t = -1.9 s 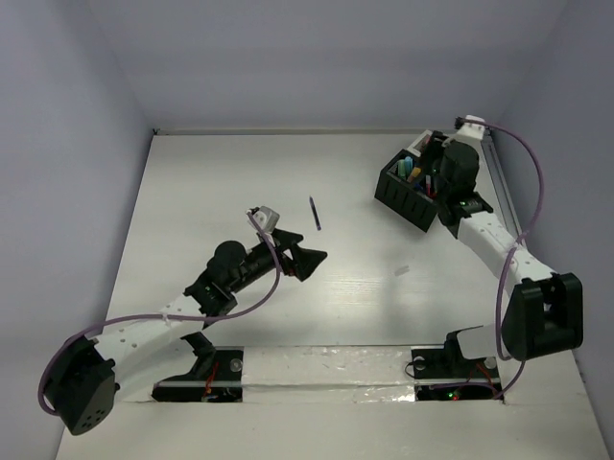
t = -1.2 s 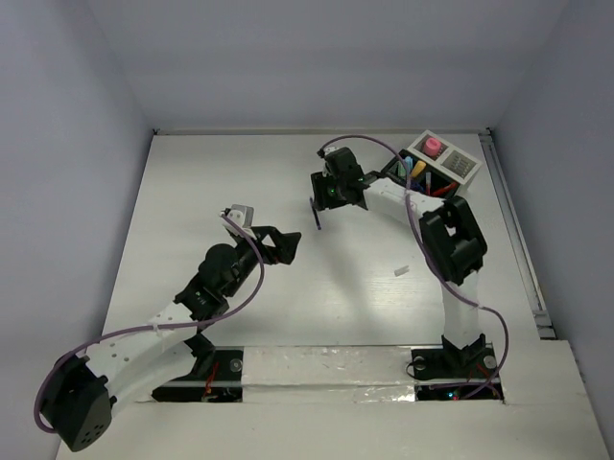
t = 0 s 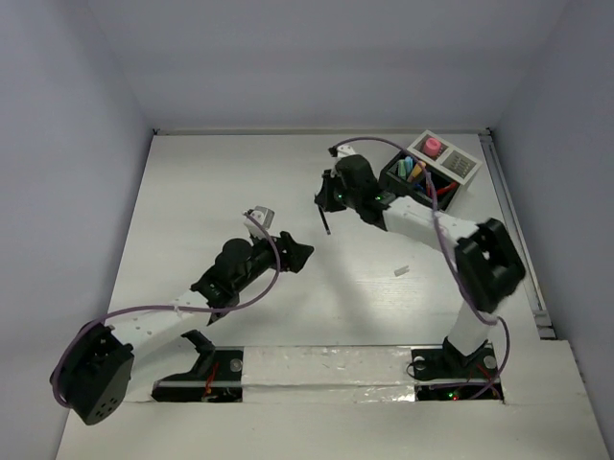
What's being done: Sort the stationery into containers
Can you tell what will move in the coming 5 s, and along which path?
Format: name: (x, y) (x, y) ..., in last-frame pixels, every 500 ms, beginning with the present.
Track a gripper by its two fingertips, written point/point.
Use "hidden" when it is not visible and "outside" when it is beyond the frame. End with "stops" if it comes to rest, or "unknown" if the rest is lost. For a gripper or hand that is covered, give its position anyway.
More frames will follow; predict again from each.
dark purple pen: (323, 216) (311, 213) (303, 221) (301, 225) (300, 226) (297, 228) (294, 230) stops
clear pen cap: (401, 271) hidden hidden hidden (401, 271) hidden hidden hidden hidden (390, 265) hidden
robot's left gripper: (291, 240)/(311, 246) (299, 232)/(313, 236) (304, 236)/(311, 237) (306, 235)/(308, 236) (305, 236)/(307, 237) (302, 235)/(303, 236) (299, 239)/(301, 240) stops
robot's right gripper: (318, 200)/(318, 200) (303, 208)/(303, 208) (299, 205)/(299, 205) (298, 210)/(298, 210) (296, 211)/(308, 208) (377, 239)/(383, 240) (402, 265)/(418, 273) (397, 264)/(405, 268) (391, 261)/(398, 265) (346, 251)/(360, 253) (357, 268)/(384, 272)

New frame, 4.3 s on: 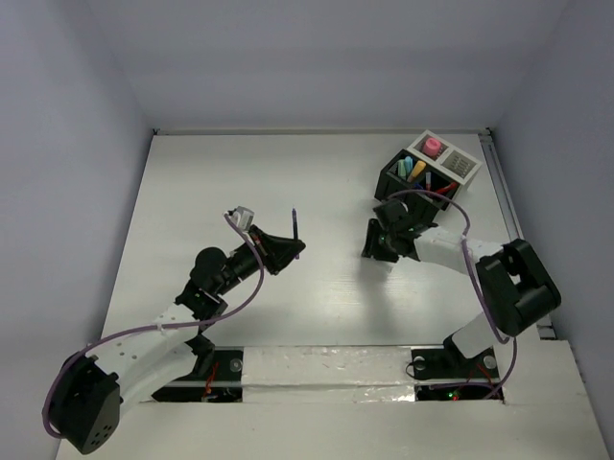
dark purple pen: (296, 234) (296, 234) (296, 234) (296, 234) (297, 234) (298, 235) (300, 236) (305, 235) (308, 233) stops
clear pen cap: (390, 265) hidden hidden hidden hidden hidden (374, 246) (343, 213) (316, 196) (309, 195) (306, 196)
robot's right gripper: (362, 255)/(375, 257) (350, 251)/(370, 253) (362, 273)/(388, 280) (366, 255)/(389, 262) (376, 255)/(385, 257) (379, 253)/(383, 254) (372, 239)/(376, 240) (335, 181)/(338, 181) (312, 181)/(315, 181) (308, 186)/(311, 185) (304, 190)/(306, 189)

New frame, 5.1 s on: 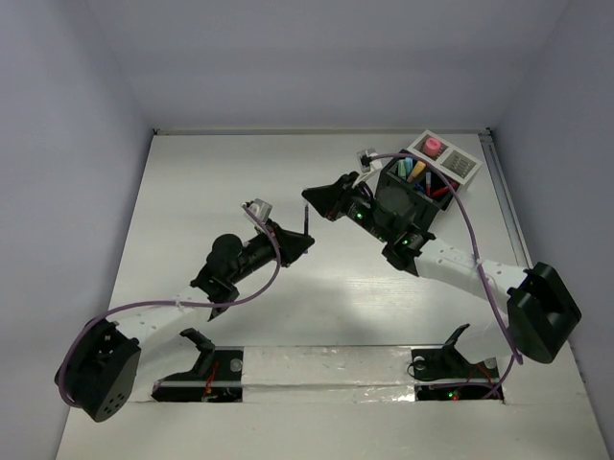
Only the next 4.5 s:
dark purple pen: (306, 228) (305, 229) (309, 232) (313, 236) (315, 241) (323, 234) (366, 208) (440, 178) hidden (432, 184)
clear pen cap: (305, 196) (304, 200) (310, 204) (315, 209) (317, 214) (324, 208) (339, 195) hidden hidden hidden
robot's left gripper: (311, 237)/(313, 238) (310, 237)/(311, 238) (313, 241)/(314, 242) (317, 245)/(319, 246) (317, 253)/(319, 254) (322, 247)/(323, 248) (314, 237)/(328, 251) (302, 236)/(322, 254) (298, 234)/(320, 251) (295, 233)/(318, 248)
robot's right gripper: (303, 190)/(306, 189) (301, 197)/(304, 196) (306, 203)/(309, 201) (313, 208)/(315, 207) (311, 219)/(313, 218) (316, 210)/(319, 210) (374, 160)/(377, 161) (465, 140)/(469, 142) (455, 151)/(459, 152) (438, 148)/(471, 159)

